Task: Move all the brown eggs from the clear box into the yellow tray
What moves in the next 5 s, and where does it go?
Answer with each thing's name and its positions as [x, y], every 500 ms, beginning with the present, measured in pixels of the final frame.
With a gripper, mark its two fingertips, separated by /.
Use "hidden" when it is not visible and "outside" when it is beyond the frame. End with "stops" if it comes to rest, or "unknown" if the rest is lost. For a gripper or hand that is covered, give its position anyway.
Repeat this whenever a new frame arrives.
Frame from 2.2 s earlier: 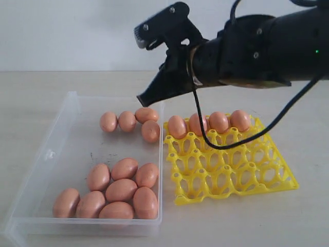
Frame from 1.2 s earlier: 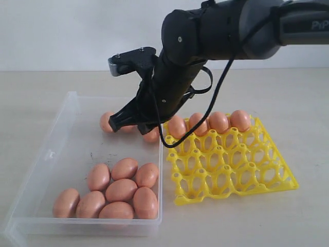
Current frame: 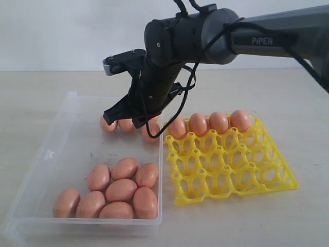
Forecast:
brown egg: [151, 131] [151, 131] [151, 131] [151, 131] [151, 131] [151, 131] [150, 129] [146, 128] [143, 131] [150, 124] [155, 101]
robot's right gripper: [137, 124]/[137, 124] [138, 124]/[138, 124] [141, 128]/[141, 128] [142, 131]/[142, 131] [141, 131]/[141, 131] [136, 126]/[149, 119] [137, 137]/[155, 127] [128, 129]/[147, 121] [130, 135]/[143, 120] [135, 144]/[147, 129] [121, 116]/[137, 105]

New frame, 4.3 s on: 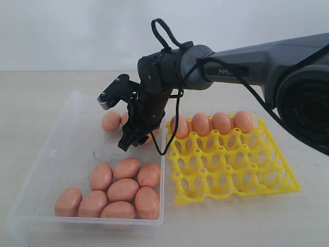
brown egg: [148, 133] [153, 110] [158, 87] [200, 97] [207, 116] [185, 133] [183, 131] [182, 131] [184, 139] [185, 144] [185, 144]
robot's right gripper: [134, 143]/[146, 127] [133, 141]/[146, 128] [137, 96]/[156, 84] [192, 97]/[212, 87] [196, 124]/[206, 111] [167, 141]/[174, 128] [170, 137]/[180, 126] [171, 136]/[180, 126] [171, 136]/[182, 127] [169, 123]/[181, 117] [163, 100]/[174, 99]

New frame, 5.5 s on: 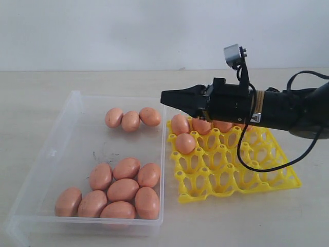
brown egg: [131, 121] [131, 121] [131, 121] [131, 121] [131, 121] [131, 121] [131, 119] [130, 118] [113, 90] [108, 72] [119, 57]
brown egg: [114, 118] [114, 118] [114, 118] [114, 118] [114, 118] [114, 118] [110, 117] [107, 116] [109, 121] [108, 131] [107, 143]
robot's right gripper: [161, 97]/[165, 97] [117, 84]/[117, 84] [131, 51]/[131, 51] [201, 77]/[201, 77] [130, 101]/[130, 101] [117, 120]/[141, 116] [119, 124]/[138, 121] [120, 120]/[135, 116] [101, 88]/[118, 81] [75, 84]/[94, 75] [86, 83]/[107, 68]

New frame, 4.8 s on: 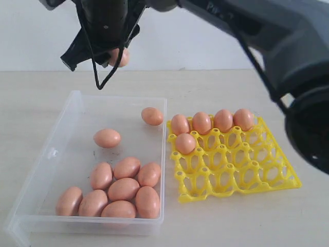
brown egg: [119, 57] hidden [242, 88] [231, 107] [219, 124] [213, 130] [210, 135] [206, 140] stops
brown egg: [107, 138] [106, 151] [106, 146] [107, 144] [105, 148] [105, 148] [107, 143] [108, 138] [111, 136] [111, 135] [112, 134]
robot's right gripper: [105, 62]/[122, 47] outside/[31, 51] [174, 92]/[195, 82] [215, 95]/[233, 88] [203, 130]/[214, 122] [197, 126]/[208, 117] [192, 129]/[203, 121] [191, 130]/[204, 120] [187, 94]/[197, 88] [119, 65]/[119, 65] [208, 49]/[208, 49]

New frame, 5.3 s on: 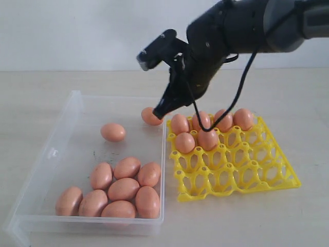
brown egg: [152, 116] [152, 116] [152, 116] [150, 120] [145, 108] [164, 91] [224, 88] [238, 121] [230, 130] [230, 132] [230, 136]
brown egg: [113, 132] [118, 124] [125, 116] [126, 118] [127, 118] [139, 117] [149, 115] stops
robot's right gripper: [181, 101]/[181, 101] [144, 108]/[150, 103] [138, 119]/[154, 104] [141, 123]/[153, 112] [137, 110]/[150, 100] [142, 82]/[159, 74] [220, 91]/[240, 86] [227, 129]/[241, 122] [221, 130]/[233, 123] [219, 131]/[234, 123] [184, 86]/[184, 86]

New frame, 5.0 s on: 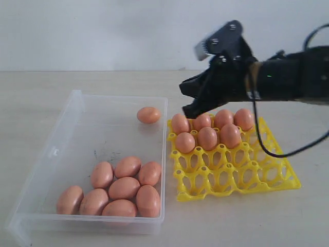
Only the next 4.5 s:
robot's right gripper: [184, 86]/[184, 86] [176, 81]/[176, 81] [157, 108]/[157, 108] [143, 122]/[149, 109] [139, 126]/[148, 107] [136, 119]/[145, 105] [139, 125]/[148, 112] [142, 130]/[151, 117] [135, 127]/[146, 116] [136, 129]/[147, 117]

